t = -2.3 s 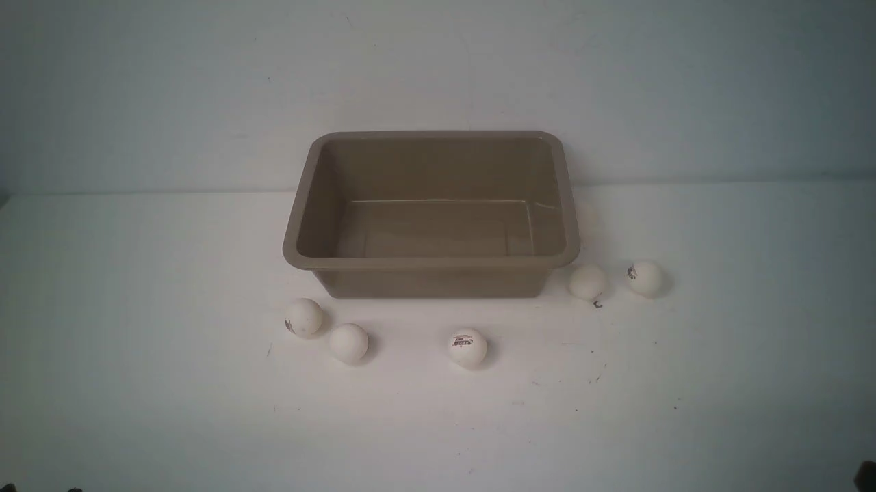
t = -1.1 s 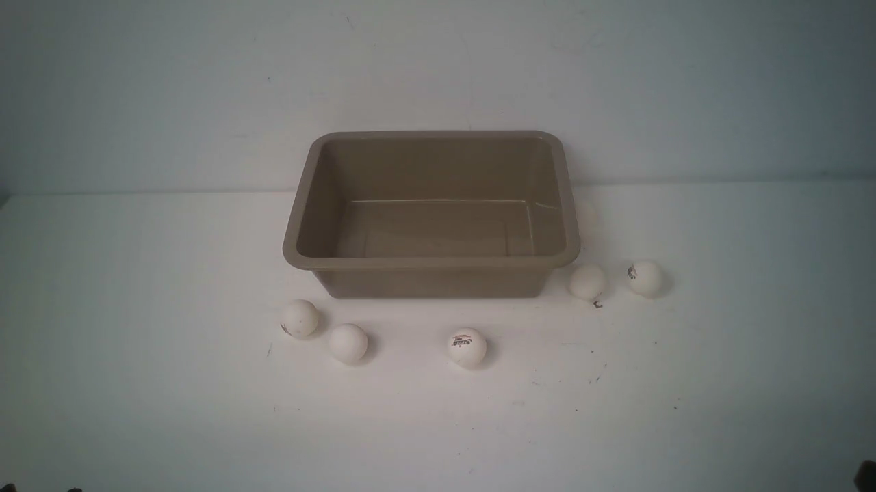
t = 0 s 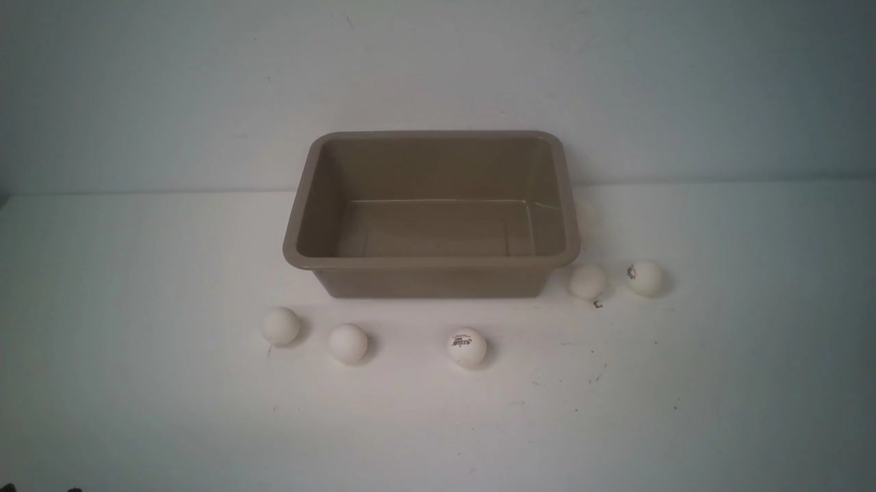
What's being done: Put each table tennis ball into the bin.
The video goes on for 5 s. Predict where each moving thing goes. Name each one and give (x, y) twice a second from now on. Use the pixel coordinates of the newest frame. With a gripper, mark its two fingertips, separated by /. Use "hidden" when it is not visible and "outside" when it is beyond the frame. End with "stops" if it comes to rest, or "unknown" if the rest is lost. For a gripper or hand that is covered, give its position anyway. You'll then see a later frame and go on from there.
robot's left gripper: outside outside (15, 445)/(58, 439) (2, 415)/(49, 415) (36, 379)/(90, 403) (85, 287)/(149, 314) (167, 252)/(221, 267) (182, 288)/(209, 339) (230, 301)/(264, 331) (217, 286)/(252, 315) (233, 319)/(268, 341)
robot's right gripper: outside outside outside outside outside (857, 399)/outside (816, 362)/(875, 327) (794, 381)/(848, 342) (786, 389)/(838, 348) stops

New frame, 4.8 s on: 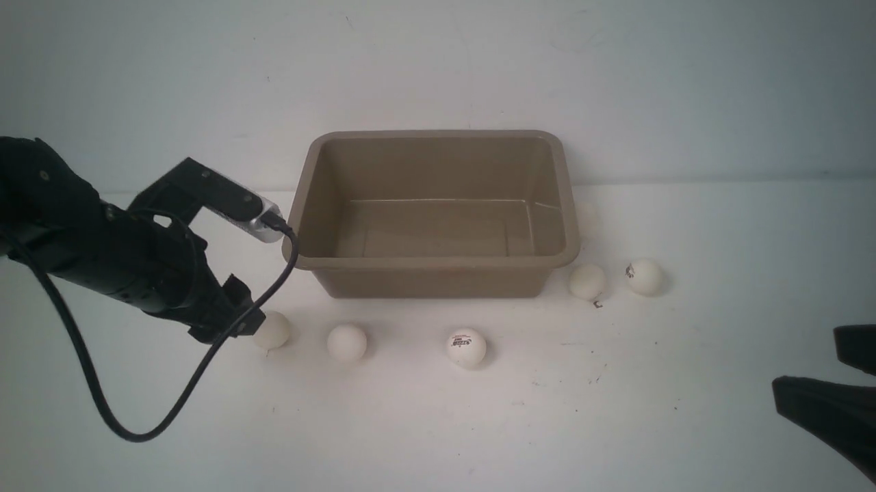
white table tennis ball: (271, 329) (271, 329) (271, 329) (252, 292) (233, 254) (308, 206) (379, 211) (407, 256) (405, 266) (397, 268) hidden
robot's left gripper: (220, 295)/(256, 320) (244, 306)/(279, 326) (251, 310)/(285, 329) (263, 313)/(284, 324) (196, 278)/(219, 294) (314, 178)/(336, 195) (360, 188)/(386, 206) (224, 173)/(256, 191) (217, 239)/(258, 245) (289, 305)/(329, 310) (310, 309)/(343, 325)

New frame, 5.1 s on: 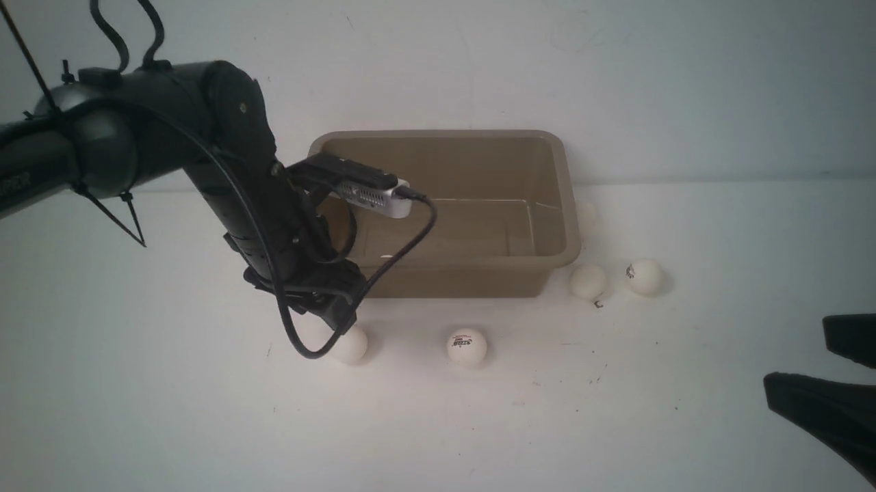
white table tennis ball: (348, 343) (348, 343) (348, 343) (348, 343) (348, 343) (348, 343) (348, 345) (349, 350) (347, 353) (353, 310) (359, 271)
robot's left gripper: (315, 309)/(347, 325) (339, 322)/(367, 343) (339, 312)/(368, 334) (329, 328)/(362, 345) (337, 313)/(369, 332) (337, 320)/(368, 340) (336, 327)/(367, 346) (336, 334)/(367, 353) (339, 343)/(365, 358) (323, 329)/(347, 347) (363, 220)/(388, 240)

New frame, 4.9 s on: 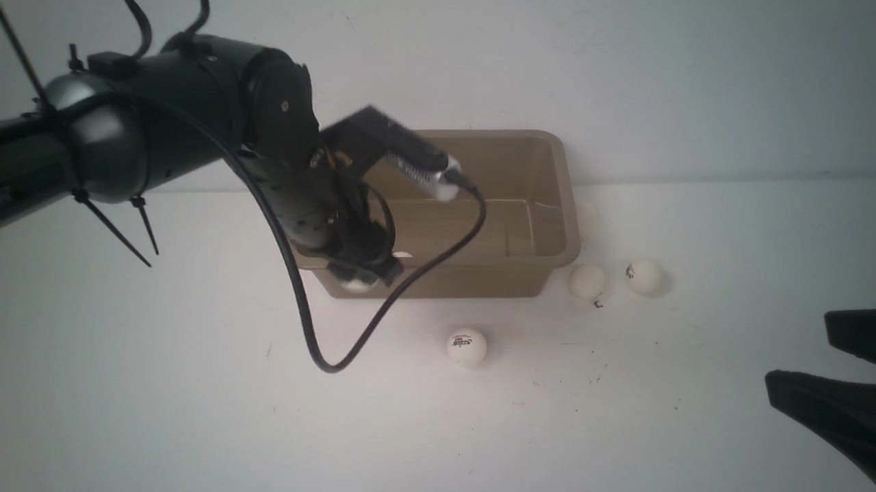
white table tennis ball: (401, 268) (401, 268) (429, 268) (476, 268) hidden hidden (463, 267) hidden hidden hidden hidden
white table tennis ball: (467, 347) (467, 347) (467, 347) (467, 347) (467, 347) (467, 347) (467, 347) (467, 347) (469, 347) (487, 317) (511, 276)
robot's left gripper: (347, 257)/(372, 277) (361, 189)/(385, 207) (354, 177)/(397, 204) (392, 267)/(426, 287) (439, 344)/(471, 364) (452, 322)/(485, 341) (452, 332)/(485, 350) (472, 322)/(505, 342) (460, 322)/(492, 344) (459, 340)/(488, 360) (476, 358)/(499, 380)

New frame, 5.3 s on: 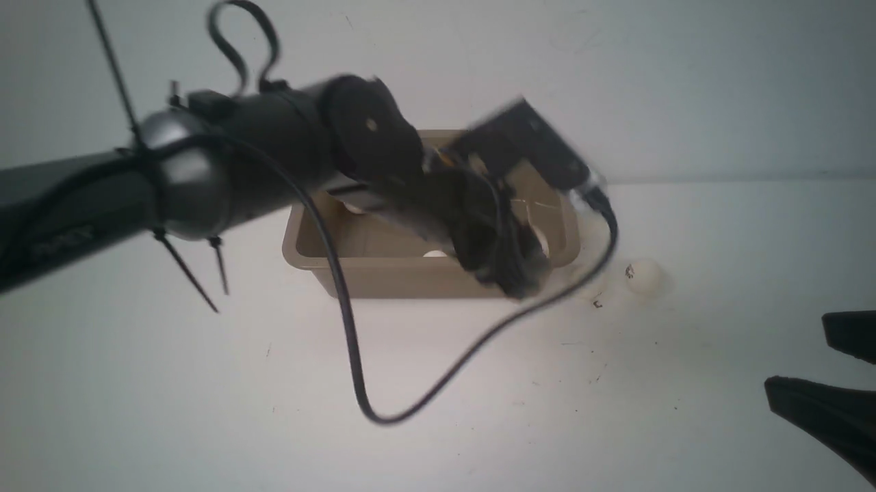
white table tennis ball: (527, 249) (386, 202) (358, 218) (358, 235) (357, 243) (356, 250) (357, 239) stops
robot's left gripper: (518, 243)/(539, 272) (349, 152)/(375, 170) (327, 85)/(371, 109) outside/(199, 23) (11, 100)/(78, 120) (13, 73)/(84, 90) (74, 50)/(129, 69) (75, 57)/(130, 76) stops
robot's right gripper: (775, 388)/(823, 335) (773, 396)/(820, 342) (773, 397)/(819, 343) (788, 345)/(841, 293) (800, 306)/(859, 257) (751, 271)/(804, 240) (713, 209)/(757, 187) (667, 239)/(704, 224) (645, 263)/(679, 249) (640, 271)/(673, 257) (635, 278)/(660, 268)

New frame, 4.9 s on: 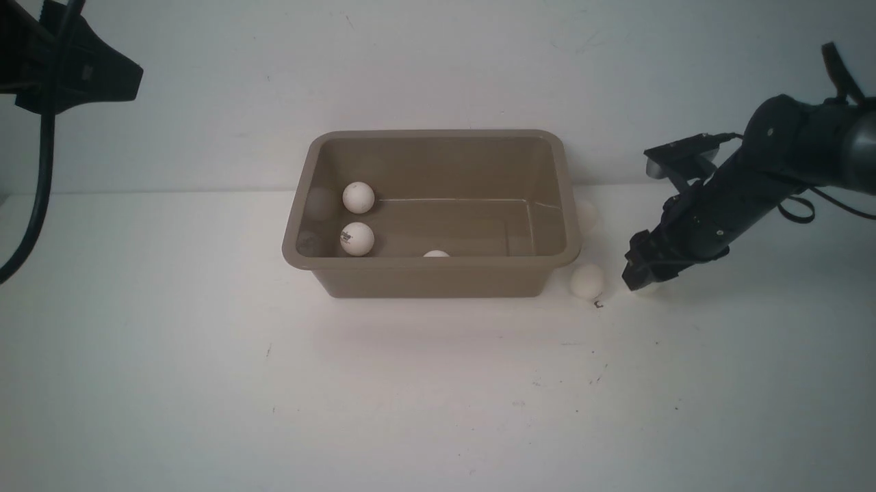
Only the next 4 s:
white table tennis ball: (645, 276) hidden (511, 187) (520, 244) (517, 229) (517, 207) (518, 197) stops
robot's left gripper: (76, 62)/(131, 81) (79, 67)/(131, 86) (81, 66)/(134, 84) (88, 61)/(140, 79) (90, 51)/(142, 68) (92, 40)/(145, 57) stops
robot's right gripper: (633, 281)/(663, 268) (630, 229)/(654, 217) (510, 196)/(529, 180) (507, 163)/(533, 137) (633, 135)/(668, 110) (613, 241)/(642, 220) (585, 280)/(607, 255) (590, 301)/(612, 274) (584, 300)/(606, 275)

